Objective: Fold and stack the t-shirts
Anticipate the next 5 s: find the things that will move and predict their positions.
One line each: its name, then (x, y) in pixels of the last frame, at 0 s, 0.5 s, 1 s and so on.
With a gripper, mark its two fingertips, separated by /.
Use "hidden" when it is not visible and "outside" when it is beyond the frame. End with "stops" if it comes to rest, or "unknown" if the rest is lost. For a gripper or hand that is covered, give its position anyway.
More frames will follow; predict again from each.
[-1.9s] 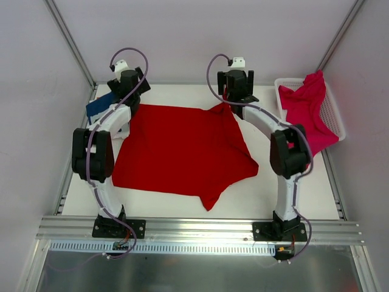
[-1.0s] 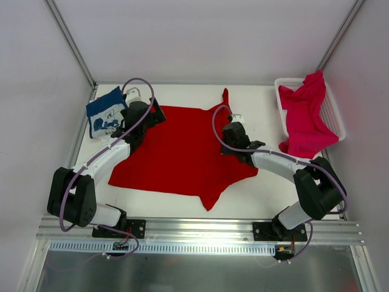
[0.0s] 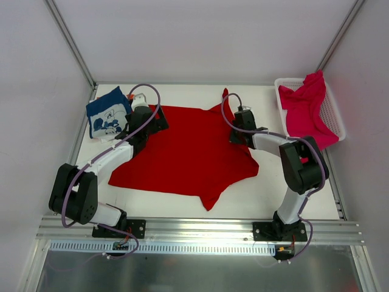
red t-shirt: (184, 150) (184, 150) (184, 150) (184, 150) (189, 148) (195, 146) (200, 145) (204, 144) (199, 145) stops
white plastic basket: (309, 109) (309, 109) (309, 109) (309, 109) (309, 109) (309, 109) (309, 109) (309, 109) (312, 109) (311, 102) (302, 104)
robot's left gripper: (145, 125)/(165, 119) (144, 125)/(163, 119) (143, 125)/(163, 119) (144, 126)/(163, 121) (144, 126)/(163, 121) (144, 126)/(164, 121) (154, 139)/(172, 134) (151, 139)/(169, 132) (144, 141)/(161, 133) stops
robot's right gripper: (231, 138)/(231, 138) (254, 129)/(254, 129) (237, 116)/(237, 116) (222, 135)/(222, 135) (225, 133)/(225, 133) (241, 130)/(241, 130) (242, 130)/(242, 130) (244, 129)/(244, 129) (251, 127)/(251, 127) (257, 101)/(260, 105) (242, 110)/(258, 119)

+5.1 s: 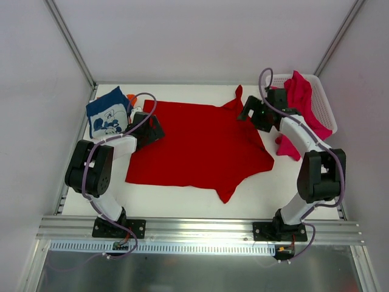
white plastic basket: (301, 105) (301, 105) (301, 105) (301, 105) (301, 105) (301, 105) (301, 105) (303, 104) (307, 104) stops
robot's right gripper: (238, 119)/(255, 127) (235, 144)/(253, 150) (235, 120)/(253, 125) (233, 134)/(250, 138) (236, 134)/(251, 137) (246, 135)/(246, 135) (248, 135)/(248, 135) (262, 113)/(262, 113) (269, 124)/(269, 124) (261, 127)/(279, 133) (261, 110)/(281, 117)

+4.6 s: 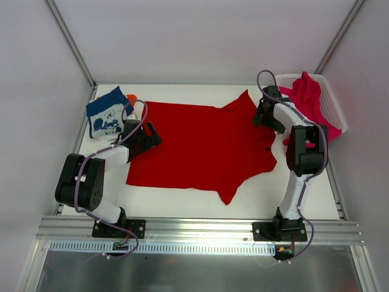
red t-shirt: (204, 145) (204, 145) (204, 145) (204, 145) (204, 144) (203, 142) (201, 137) (200, 132) stops
robot's left gripper: (144, 148)/(160, 139) (144, 147)/(161, 138) (145, 147)/(161, 138) (146, 147)/(161, 138) (146, 147)/(162, 138) (147, 145)/(163, 136) (148, 143)/(163, 135) (149, 142)/(164, 134) (150, 142)/(165, 134) (151, 143)/(166, 135) (159, 167)/(175, 162)
robot's right gripper: (261, 127)/(279, 133) (255, 101)/(274, 107) (229, 104)/(240, 111) (228, 103)/(238, 110) (227, 97)/(235, 103) (226, 93)/(231, 99) (213, 75)/(215, 83) (221, 64)/(221, 74) (222, 31)/(243, 36) (226, 125)/(245, 127) (250, 160)/(270, 168)

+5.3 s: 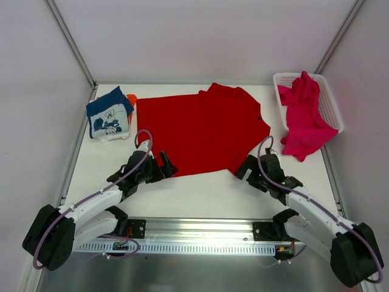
red t-shirt: (201, 132) (201, 132) (200, 131) (193, 129) (198, 129) (201, 129) stops
robot's right gripper: (235, 174)/(252, 183) (225, 166)/(237, 173) (240, 170)/(240, 170) (194, 140)/(194, 140) (197, 147)/(216, 149) (220, 143)/(241, 146) (235, 155)/(252, 160) (232, 137)/(249, 143) (232, 140)/(241, 142) (237, 141)/(237, 141) (244, 144)/(244, 144)

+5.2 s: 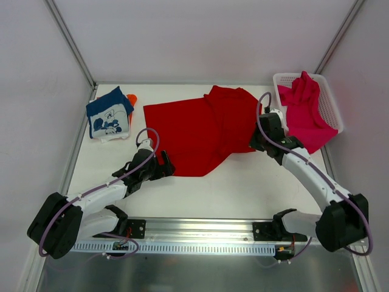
red t-shirt: (202, 130) (208, 134) (211, 137) (211, 137) (211, 137) (211, 137) (213, 140) (214, 143) stops
robot's left gripper: (156, 171)/(174, 167) (157, 169)/(174, 165) (150, 162)/(169, 159) (151, 157)/(171, 154) (158, 151)/(173, 146) (157, 150)/(173, 145) (157, 147)/(172, 142) (156, 146)/(172, 142) (158, 148)/(166, 145) (165, 160)/(165, 160) (155, 168)/(155, 168)
robot's right gripper: (251, 142)/(251, 142) (264, 159)/(264, 159) (263, 169)/(285, 176) (256, 158)/(275, 164) (244, 151)/(244, 151) (252, 173)/(252, 173) (242, 188)/(242, 188) (230, 197)/(230, 197) (242, 185)/(265, 187) (247, 179)/(270, 181) (250, 177)/(273, 180)

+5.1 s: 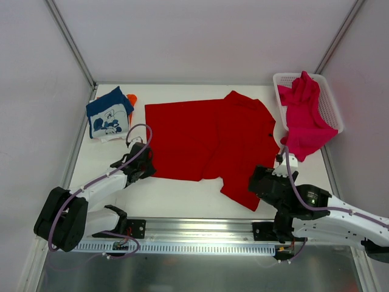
red t-shirt: (214, 144) (213, 144) (213, 145) (213, 145) (213, 145) (210, 148) (203, 152) stops
robot's left gripper: (153, 170)/(153, 170) (153, 174)/(154, 174) (144, 178)/(145, 177) (161, 170)/(161, 170) (168, 163)/(168, 163) (161, 168)/(162, 168) (140, 180)/(143, 177) (139, 161)/(158, 152) (152, 179)/(169, 174) (152, 180)/(170, 177) (154, 179)/(171, 176)
robot's right gripper: (251, 177)/(274, 180) (256, 178)/(278, 181) (260, 177)/(282, 181) (258, 178)/(281, 181) (257, 179)/(280, 181) (258, 178)/(281, 181) (258, 178)/(281, 181) (248, 180)/(271, 182) (238, 182)/(251, 191) (246, 190)/(261, 200) (248, 197)/(266, 208)

